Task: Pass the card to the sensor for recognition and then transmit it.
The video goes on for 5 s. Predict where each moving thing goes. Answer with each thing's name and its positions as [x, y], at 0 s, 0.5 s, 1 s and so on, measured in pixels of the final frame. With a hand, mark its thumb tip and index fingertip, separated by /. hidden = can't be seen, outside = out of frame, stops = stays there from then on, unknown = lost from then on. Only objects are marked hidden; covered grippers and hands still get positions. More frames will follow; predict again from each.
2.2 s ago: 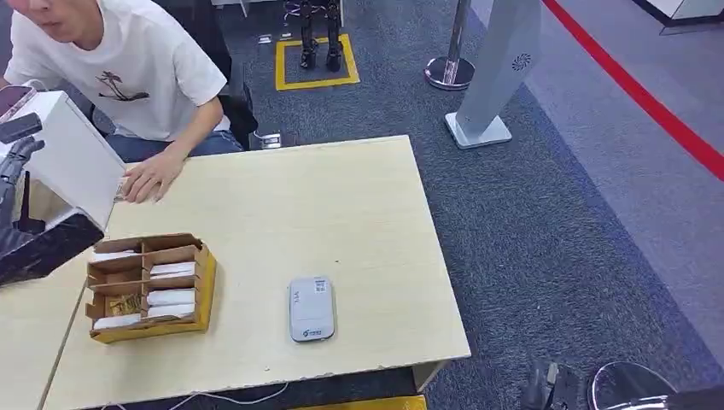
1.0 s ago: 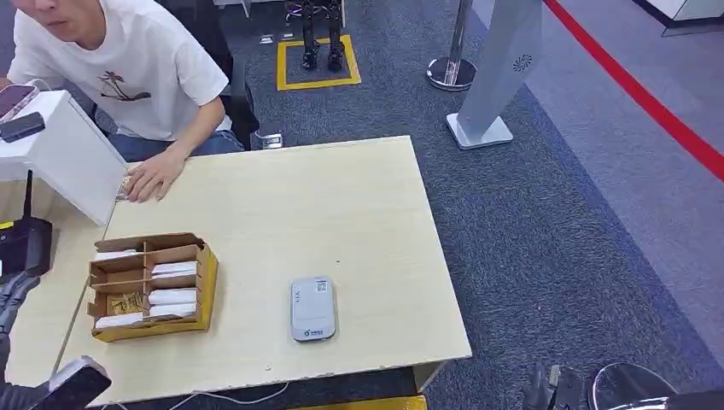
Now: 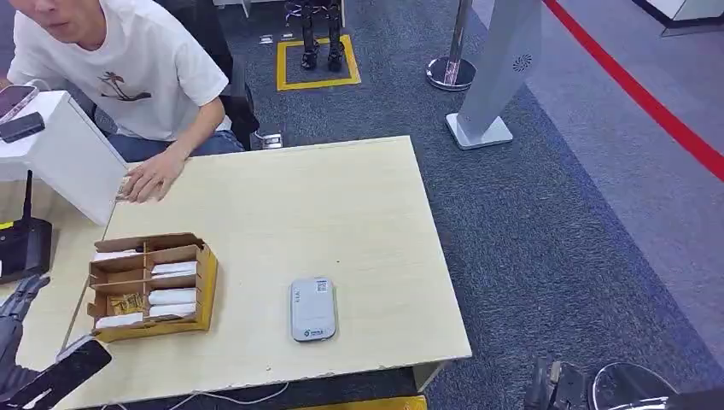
left robot hand: [86, 352]/[49, 279] [86, 340]/[56, 268] [85, 333]/[64, 265] [76, 333]/[66, 266] [72, 330]/[69, 263] [84, 321]/[79, 256] [95, 312]/[90, 249] [107, 324]/[97, 258] [114, 369]/[101, 297] [117, 384]/[97, 308] [115, 367]/[94, 293]
right robot hand: [537, 364]/[571, 366] [536, 359]/[569, 360] [534, 355]/[566, 357] [529, 351]/[562, 352] [524, 347]/[558, 347] [522, 344]/[555, 345] [520, 341]/[553, 342] [521, 343]/[553, 343] stops

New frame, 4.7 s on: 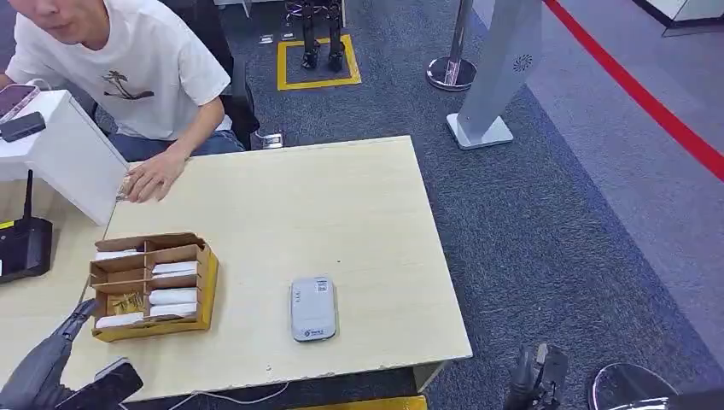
left robot hand: [118, 378]/[95, 300] [113, 360]/[94, 288] [110, 345]/[93, 278] [108, 341]/[94, 275] [108, 326]/[95, 258] [107, 311]/[96, 240] [105, 303]/[101, 233] [103, 294]/[107, 226] [103, 290]/[111, 221] [103, 290]/[111, 222] [95, 305]/[101, 236]
right robot hand: [524, 348]/[558, 348] [522, 346]/[555, 346] [520, 344]/[553, 345] [518, 343]/[550, 344] [516, 343]/[548, 344] [515, 342]/[546, 343] [513, 341]/[545, 341] stops

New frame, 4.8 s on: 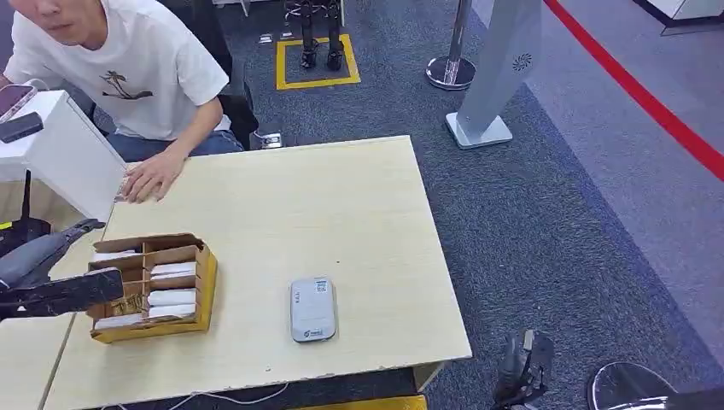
left robot hand: [100, 291]/[105, 224] [89, 327]/[96, 253] [78, 363]/[86, 282] [78, 379]/[84, 298] [94, 367]/[94, 296] [98, 366]/[96, 297] [111, 318]/[115, 255] [132, 304]/[136, 243] [114, 292]/[119, 236] [90, 308]/[88, 240] [140, 341]/[122, 260]
right robot hand: [510, 335]/[543, 335] [511, 338]/[543, 338] [512, 340]/[544, 341] [512, 342]/[544, 343] [509, 342]/[542, 342] [506, 341]/[540, 342] [500, 339]/[533, 336] [497, 336]/[529, 334] [499, 339]/[532, 336] [503, 343]/[535, 341] [505, 353]/[537, 350]
human hand: [123, 174]/[122, 196] [125, 174]/[123, 195] [126, 173]/[125, 195] [126, 172]/[125, 195] [126, 173]/[125, 196] [126, 173]/[124, 196] [127, 172]/[126, 195] [128, 172]/[127, 195] [138, 215]/[146, 212] [126, 236]/[129, 245] [123, 225]/[126, 237]

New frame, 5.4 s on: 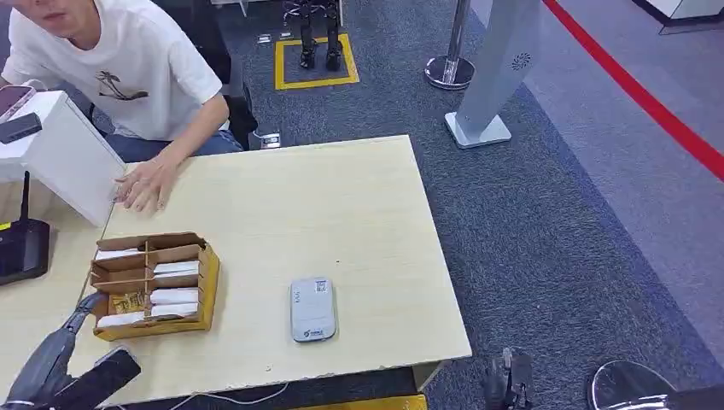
left robot hand: [120, 365]/[102, 294] [112, 377]/[95, 305] [105, 384]/[91, 310] [100, 367]/[93, 295] [94, 350]/[90, 280] [101, 341]/[97, 274] [115, 344]/[100, 268] [138, 313]/[80, 239] [196, 292]/[143, 221] [205, 306]/[143, 243] [194, 304]/[152, 239]
right robot hand: [493, 358]/[521, 352] [489, 357]/[515, 353] [486, 356]/[509, 352] [483, 352]/[506, 348] [481, 349]/[503, 344] [482, 347]/[505, 343] [491, 366]/[517, 365] [485, 375]/[511, 374] [539, 372]/[568, 372] [559, 388]/[587, 391] [556, 389]/[584, 388]

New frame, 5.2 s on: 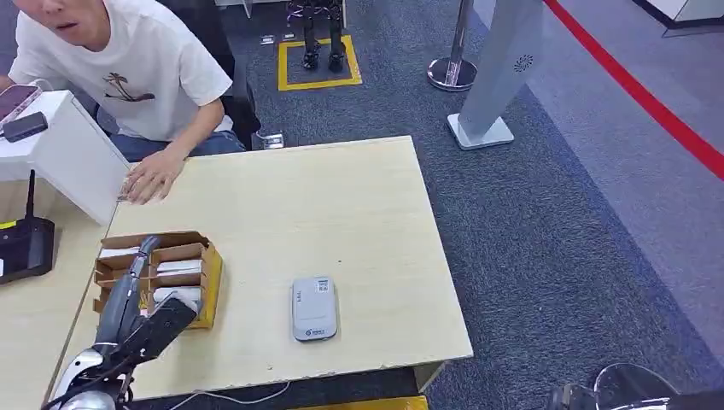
left robot hand: [190, 304]/[156, 238] [190, 300]/[153, 232] [189, 296]/[150, 227] [190, 303]/[148, 231] [197, 348]/[152, 276] [195, 372]/[147, 302] [172, 375]/[130, 304] [135, 384]/[104, 307] [128, 374]/[98, 299] [128, 358]/[98, 287] [135, 344]/[113, 274]
right robot hand: [554, 390]/[583, 387] [549, 387]/[577, 385] [544, 384]/[571, 383] [541, 384]/[568, 384] [550, 392]/[576, 392] [554, 398]/[581, 397] [552, 398]/[579, 397] [545, 395]/[573, 394] [538, 389]/[566, 387] [531, 382]/[558, 380] [525, 375]/[552, 375]

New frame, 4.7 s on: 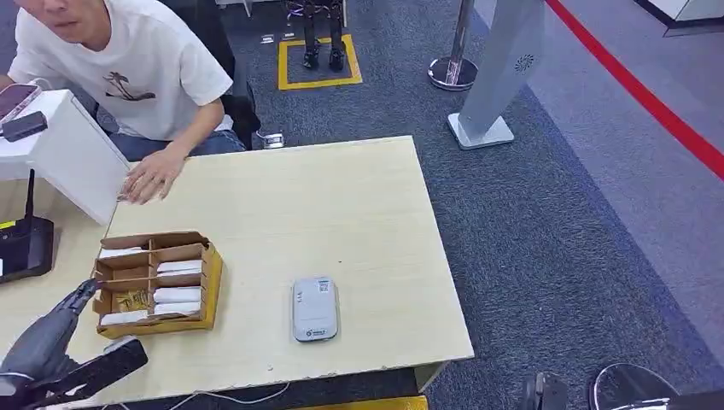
left robot hand: [128, 352]/[98, 282] [139, 340]/[120, 270] [143, 340]/[128, 270] [140, 350]/[130, 278] [137, 358]/[131, 284] [135, 359]/[129, 287] [133, 351]/[126, 278] [130, 338]/[120, 263] [128, 331]/[118, 254] [126, 326]/[120, 251] [109, 306]/[121, 238]
right robot hand: [528, 379]/[555, 377] [523, 373]/[550, 374] [520, 371]/[546, 370] [519, 371]/[544, 370] [517, 370]/[543, 369] [514, 368]/[540, 367] [513, 370]/[539, 369] stops

